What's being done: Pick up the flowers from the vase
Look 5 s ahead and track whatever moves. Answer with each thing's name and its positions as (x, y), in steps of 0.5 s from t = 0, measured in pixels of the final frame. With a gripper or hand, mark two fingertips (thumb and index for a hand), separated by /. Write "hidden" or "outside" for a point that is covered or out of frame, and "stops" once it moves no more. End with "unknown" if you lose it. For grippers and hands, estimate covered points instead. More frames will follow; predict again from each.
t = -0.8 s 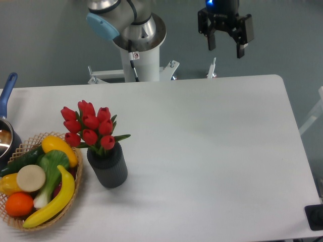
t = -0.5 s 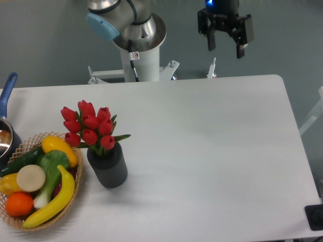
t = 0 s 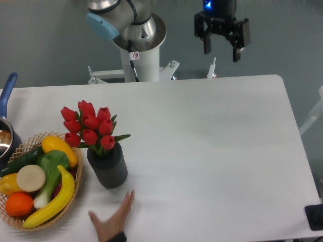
red tulip bouquet: (92, 130) (93, 133) (96, 136) stops
dark ribbed vase: (107, 165) (109, 168) (111, 170) stops
human hand: (90, 213)/(128, 193) (97, 194)/(126, 177) (96, 222)/(119, 204) outside outside outside outside outside outside outside outside
gripper: (236, 59)/(209, 52) (231, 64)/(202, 58) (223, 70)/(194, 63) (214, 85)/(186, 78) (190, 103)/(163, 91) (164, 121)/(141, 104) (149, 128)/(125, 109) (133, 142)/(112, 121) (128, 145)/(108, 124) (126, 152)/(107, 130) (119, 158)/(101, 135)

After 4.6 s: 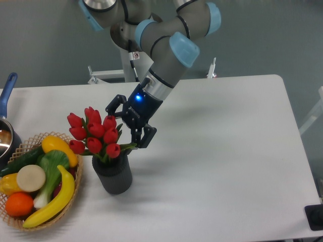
red tulip bouquet: (97, 137) (96, 138) (94, 139) (93, 141) (91, 141) (89, 136) (83, 127) (77, 118) (71, 111) (67, 103) (95, 99)
gripper: (126, 153)/(107, 131) (118, 158)/(101, 135) (111, 160)/(94, 136) (106, 159)/(95, 144) (105, 157)/(96, 144) (105, 155)/(95, 142) (99, 144)/(88, 131) (94, 136)/(81, 123) (89, 130)/(74, 116) (83, 122)/(67, 108) (91, 120)/(74, 106)

